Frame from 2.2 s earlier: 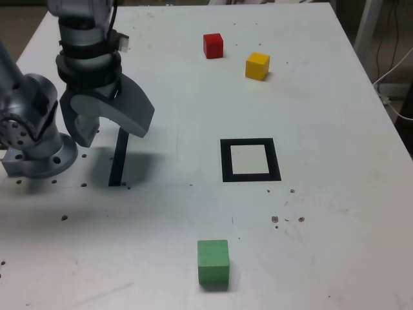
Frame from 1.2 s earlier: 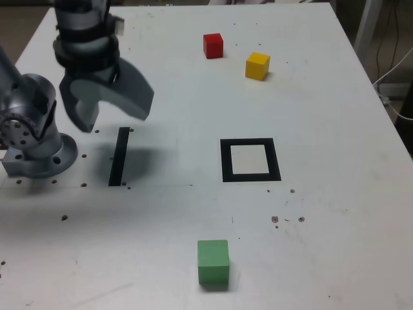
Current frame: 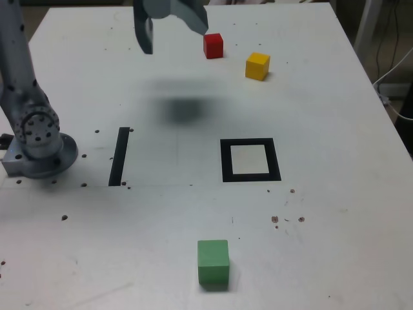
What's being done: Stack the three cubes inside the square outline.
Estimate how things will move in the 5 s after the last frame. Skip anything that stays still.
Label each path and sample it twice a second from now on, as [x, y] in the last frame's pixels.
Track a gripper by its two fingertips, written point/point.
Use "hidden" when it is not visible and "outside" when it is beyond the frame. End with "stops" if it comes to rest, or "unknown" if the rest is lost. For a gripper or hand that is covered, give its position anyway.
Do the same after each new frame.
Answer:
red cube: [213, 46] [213, 46] [213, 46] [213, 46] [213, 46] [211, 46] [206, 44] [204, 55] [206, 83] [221, 113] [234, 134]
gripper: [206, 50]/[154, 47] [225, 40]/[179, 39] [232, 41]/[190, 40] [236, 50]/[197, 48] [226, 53]/[201, 51] [213, 57]/[200, 56] [213, 56]/[200, 54] [205, 55]/[190, 52] [215, 97]/[197, 94] [229, 127]/[210, 124] [244, 151]/[225, 147]

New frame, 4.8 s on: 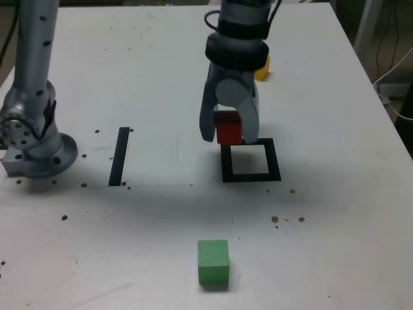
red cube: [228, 127] [240, 142] [247, 149] stops
gripper: [237, 142]/[218, 138] [249, 158]/[231, 154] [255, 166]/[237, 162] [287, 169]/[233, 158] [279, 142]/[226, 133] [273, 85]/[224, 75] [273, 72]/[229, 60] [277, 82]/[240, 69] [256, 80]/[244, 75] [258, 79]/[246, 75] [258, 74]/[245, 70]

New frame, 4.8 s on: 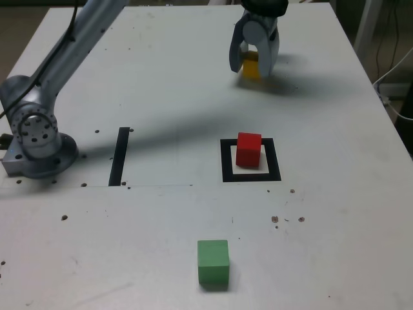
yellow cube: [254, 65] [248, 59] [239, 68] [238, 100] [242, 122] [246, 126] [250, 131] stops
gripper: [259, 77]/[246, 73] [257, 69]/[242, 65] [248, 82]/[231, 79] [245, 121]/[227, 118] [253, 144]/[234, 140] [257, 150]/[238, 147] [280, 153]/[240, 145] [294, 149]/[235, 138] [280, 133]/[216, 127] [250, 193]/[180, 182] [239, 258]/[165, 241]

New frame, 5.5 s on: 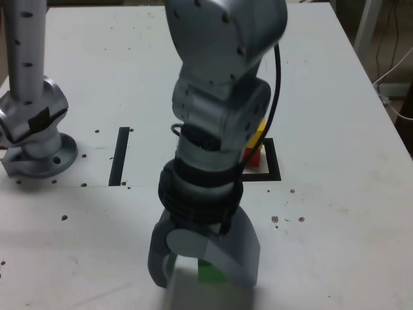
green cube: [214, 262] [214, 262] [209, 261] hidden [199, 147] [229, 100] [246, 97] [251, 100] [252, 104] [251, 109] [250, 114]
gripper: [244, 294]/[173, 273] [230, 307]/[175, 287] [206, 302]/[185, 295] [199, 289]/[178, 282] [199, 204]/[178, 200] [238, 136]/[218, 133] [253, 131]/[234, 128] [258, 133]/[240, 130] [258, 137]/[239, 134] [256, 143]/[237, 139] [291, 155]/[229, 141]

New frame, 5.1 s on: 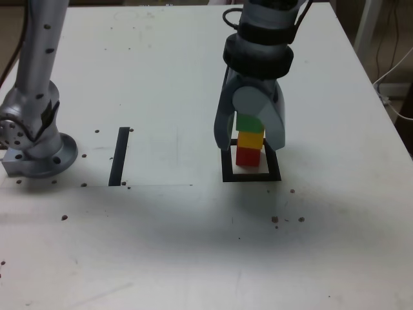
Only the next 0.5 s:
gripper: [290, 155]/[229, 141] [271, 94]/[206, 91]

